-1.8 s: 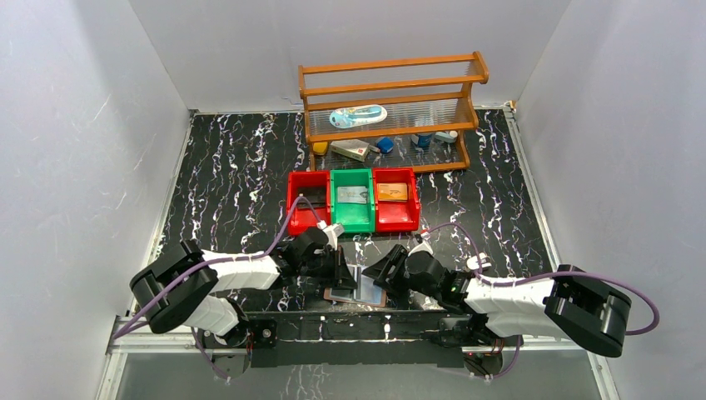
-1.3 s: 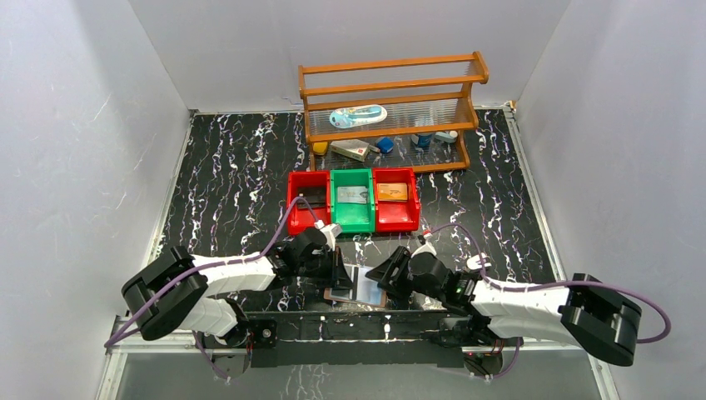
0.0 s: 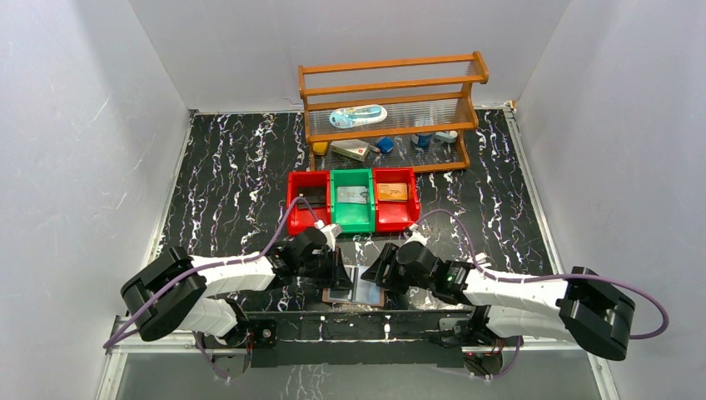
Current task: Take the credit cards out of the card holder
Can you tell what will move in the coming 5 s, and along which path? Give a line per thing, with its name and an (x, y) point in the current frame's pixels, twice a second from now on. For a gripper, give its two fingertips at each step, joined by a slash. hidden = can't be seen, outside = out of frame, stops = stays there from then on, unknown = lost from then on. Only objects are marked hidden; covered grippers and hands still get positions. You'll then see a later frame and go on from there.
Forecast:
silver card with black stripe: (343, 282) (343, 282) (343, 282) (343, 281) (340, 280) (339, 279) (337, 275) (333, 269) (330, 262) (316, 258) (311, 258)
robot's left gripper: (353, 287)/(353, 287) (353, 287)/(353, 287) (352, 286)/(355, 286) (353, 285)/(353, 285) (347, 284)/(347, 284) (348, 283)/(348, 283) (347, 283)/(348, 283) (351, 286)/(353, 286) (347, 277)/(347, 277) (325, 265)/(325, 265) (314, 264)/(314, 264)
robot's right gripper: (362, 276)/(377, 283) (356, 277)/(372, 283) (359, 278)/(371, 285) (359, 277)/(370, 285) (366, 276)/(378, 284) (361, 271)/(374, 278) (354, 278)/(366, 284) (356, 278)/(366, 285) (358, 277)/(371, 285) (351, 269)/(364, 274) (343, 276)/(358, 281)

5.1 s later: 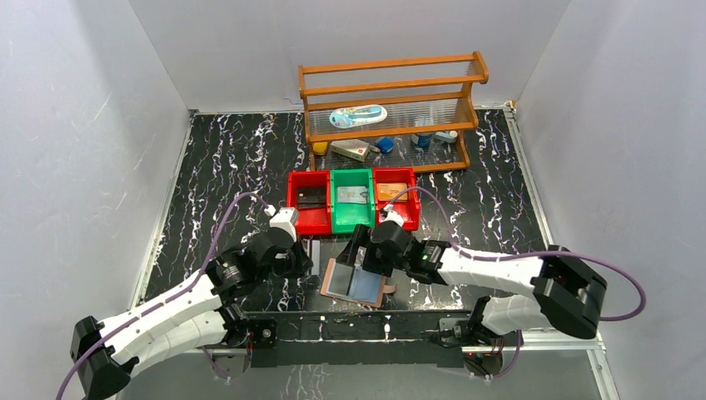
silver card with black stripe: (310, 257) (312, 243) (333, 247) (337, 248) (340, 247) (343, 246) (348, 239) (350, 220) (350, 201) (350, 197) hidden
robot's left gripper: (313, 262)/(313, 262) (314, 249)/(314, 249) (330, 253)/(330, 253) (333, 254)/(333, 254) (332, 255)/(333, 256) (315, 248)/(330, 252) (273, 229)/(301, 234) (260, 228)/(290, 230) stops
robot's right gripper: (338, 260)/(363, 267) (348, 252)/(370, 257) (337, 247)/(346, 248) (340, 251)/(342, 251) (343, 254)/(343, 254) (347, 251)/(347, 251) (352, 241)/(352, 241) (353, 221)/(353, 221) (350, 202)/(350, 202) (357, 198)/(357, 198) (359, 189)/(359, 189)

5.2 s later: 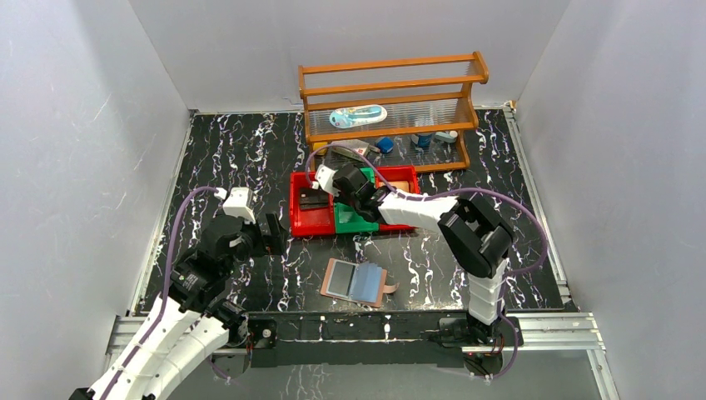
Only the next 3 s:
robot's right gripper: (358, 190)/(358, 190) (352, 198)/(354, 191) (352, 197)/(357, 188) (347, 200)/(354, 197) (351, 213)/(358, 212) (348, 203)/(356, 202) (343, 204)/(355, 203)

